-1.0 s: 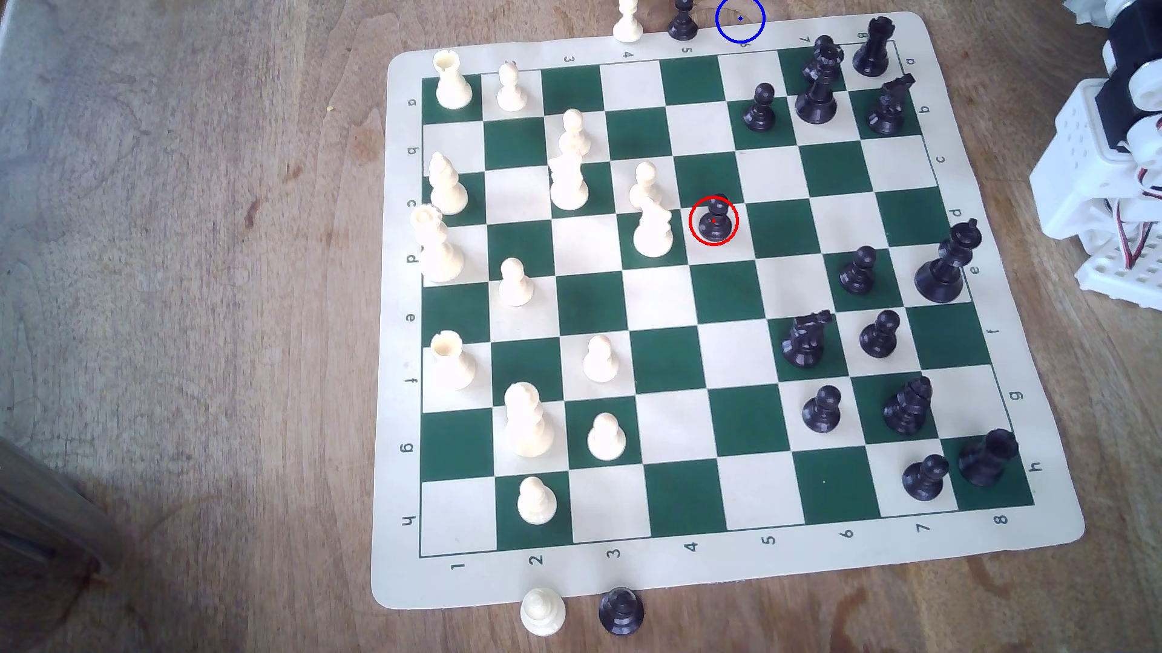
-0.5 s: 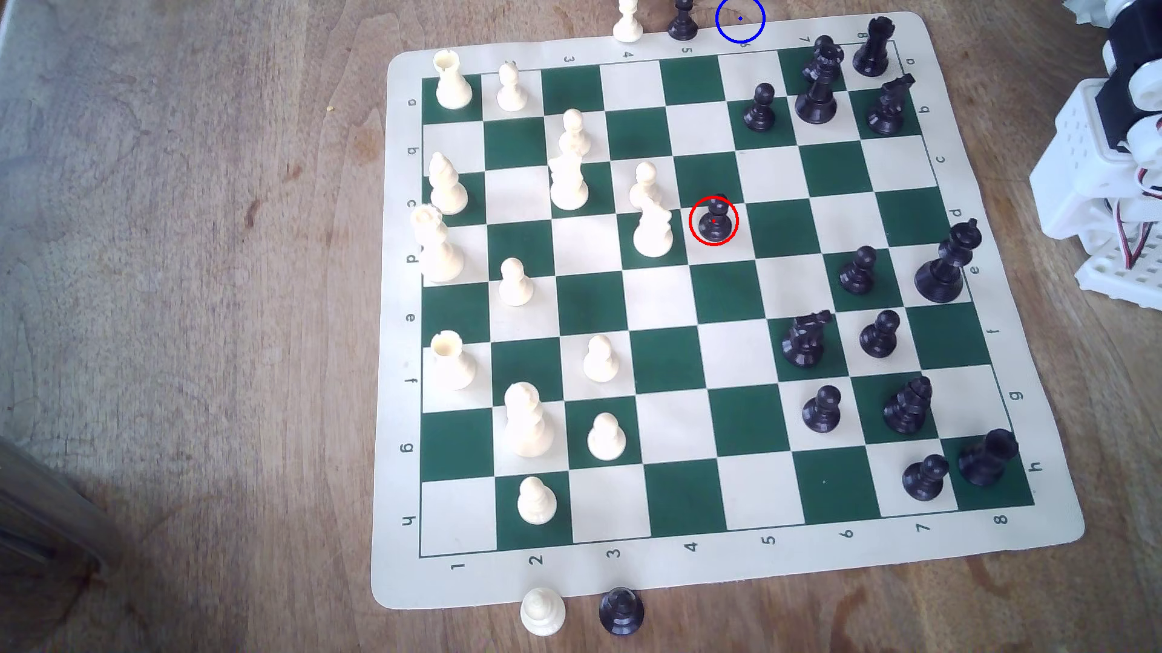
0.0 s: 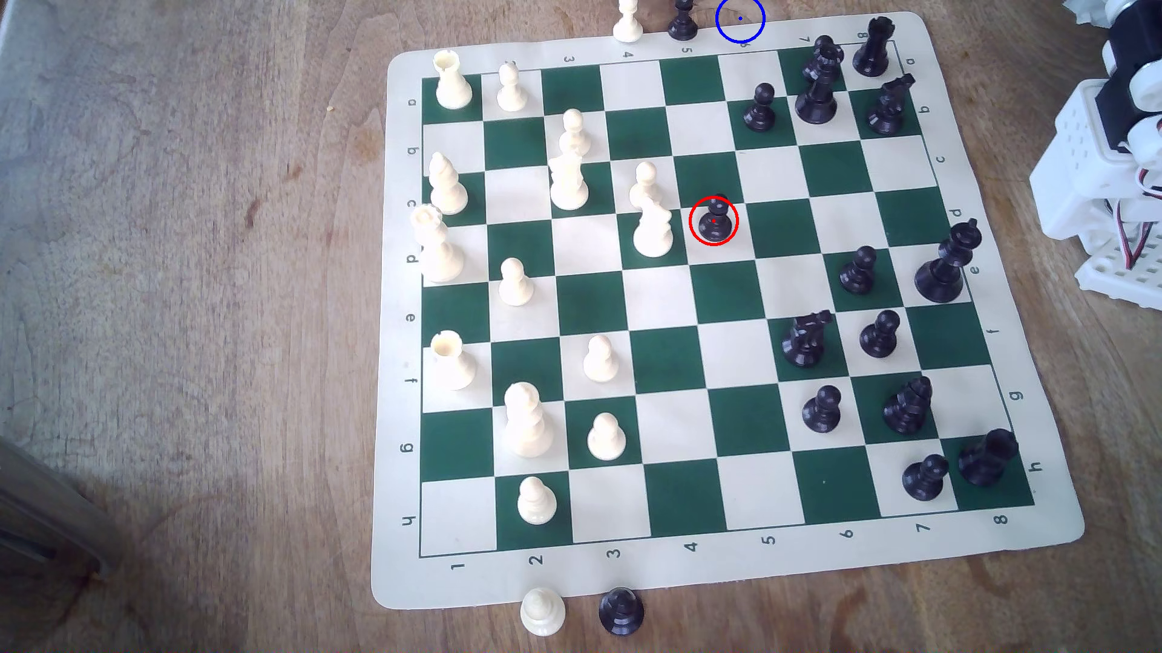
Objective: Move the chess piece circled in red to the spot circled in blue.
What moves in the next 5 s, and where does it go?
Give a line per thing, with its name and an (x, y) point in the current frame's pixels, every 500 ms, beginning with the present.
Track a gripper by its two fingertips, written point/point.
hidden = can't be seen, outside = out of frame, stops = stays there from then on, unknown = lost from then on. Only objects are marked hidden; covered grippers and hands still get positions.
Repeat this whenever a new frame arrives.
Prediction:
black pawn: (715, 219) (715, 219) (715, 219) (715, 219) (715, 219) (715, 219) (717, 219) (723, 171) (732, 50) (738, 13) (739, 16)
gripper: outside outside (763, 76)/(760, 112) (742, 182)/(743, 222) (712, 179)/(709, 212) (710, 197)/(707, 229) (712, 201)/(711, 212) (738, 179)/(737, 188) outside (733, 6)/(730, 13) (738, 6)/(734, 14)

